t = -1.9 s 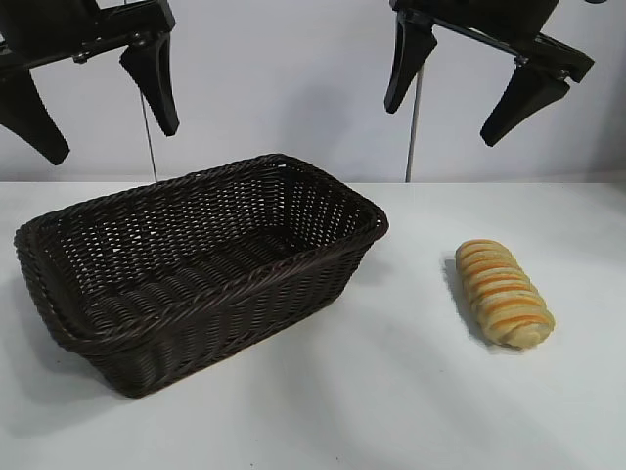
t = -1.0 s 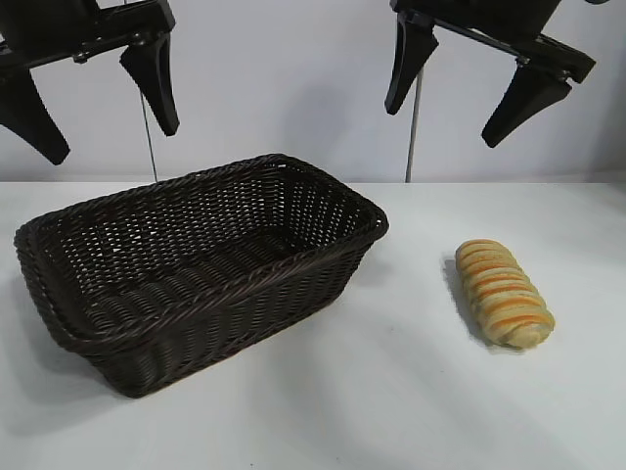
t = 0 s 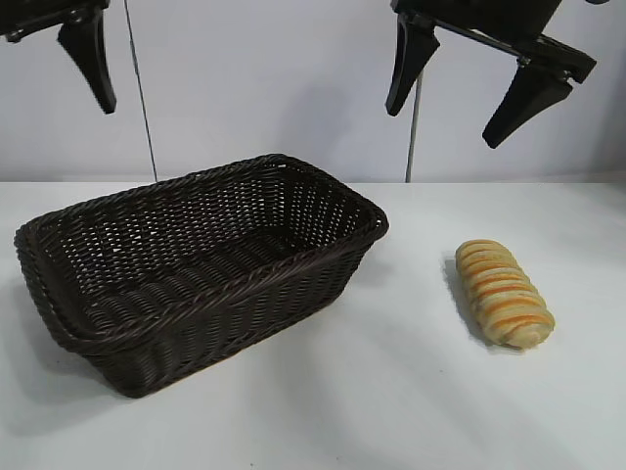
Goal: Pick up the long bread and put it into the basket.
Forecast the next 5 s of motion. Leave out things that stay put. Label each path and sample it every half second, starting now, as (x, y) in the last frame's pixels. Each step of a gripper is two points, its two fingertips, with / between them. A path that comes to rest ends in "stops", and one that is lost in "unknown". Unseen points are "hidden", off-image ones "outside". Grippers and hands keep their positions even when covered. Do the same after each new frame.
dark wicker basket: (200, 269) (200, 269) (200, 269) (207, 264) (223, 252) (245, 199) (265, 209) (271, 243) (270, 249) stops
left gripper: (0, 137)/(110, 113) (9, 241)/(111, 214) (26, 320)/(105, 293) (51, 325)/(97, 304) (72, 286)/(100, 274) (95, 218)/(113, 211) (126, 221)/(144, 214) (137, 253)/(155, 248) (102, 228)/(158, 209) (50, 180)/(139, 147) (26, 145)/(121, 108)

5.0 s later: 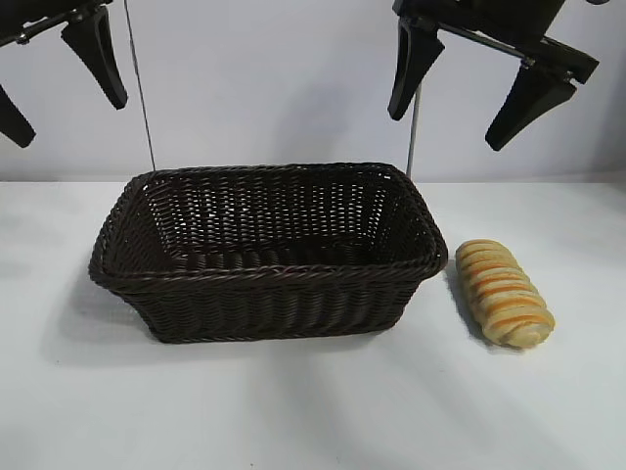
long striped bread: (504, 293) (504, 293) (504, 293) (504, 293) (504, 293) (504, 293) (504, 293) (507, 286) (512, 277) (517, 240) (518, 136)
left gripper: (26, 145)/(121, 108) (35, 170)/(130, 126) (41, 166)/(135, 120) (44, 164)/(137, 117) (45, 164)/(138, 117) (45, 164)/(138, 117) (45, 164)/(138, 117) (46, 162)/(138, 115) stops
right gripper: (394, 119)/(493, 150) (394, 119)/(493, 150) (394, 119)/(493, 150) (422, 130)/(525, 149) (460, 177)/(563, 179) (459, 231)/(558, 234) (459, 277)/(553, 278) (476, 276)/(541, 275) (497, 266)/(528, 262) (508, 229)/(524, 224) (509, 125)/(526, 120)

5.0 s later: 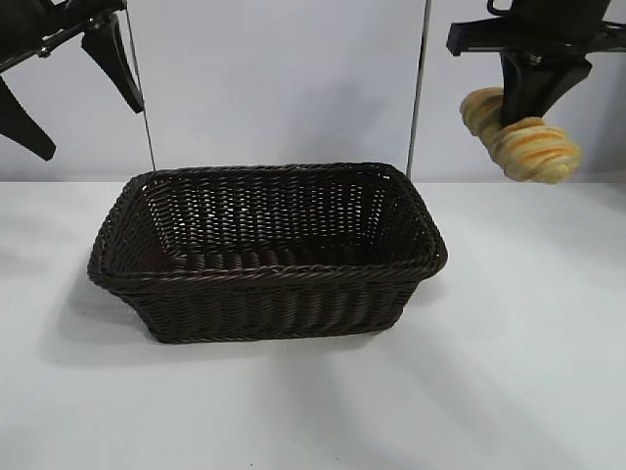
long striped bread: (518, 136) (443, 104) (361, 145) (311, 180) (298, 209) (299, 221) (295, 235) stops
right gripper: (509, 125)/(526, 120) (434, 96)/(451, 90) (357, 141)/(370, 133) (310, 179)/(322, 170) (297, 210)/(309, 201) (298, 221)/(310, 211) (288, 212)/(312, 195) (311, 173)/(373, 156) (323, 110)/(409, 105) (340, 91)/(431, 91) (377, 105)/(471, 107)

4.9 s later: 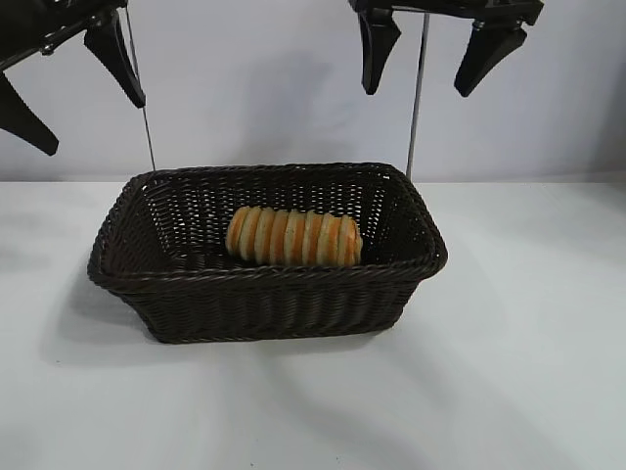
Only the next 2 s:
right gripper: (370, 94)/(463, 96) (402, 138)/(497, 140) (414, 123)/(511, 126) (422, 116)/(521, 120) (447, 114)/(545, 118)

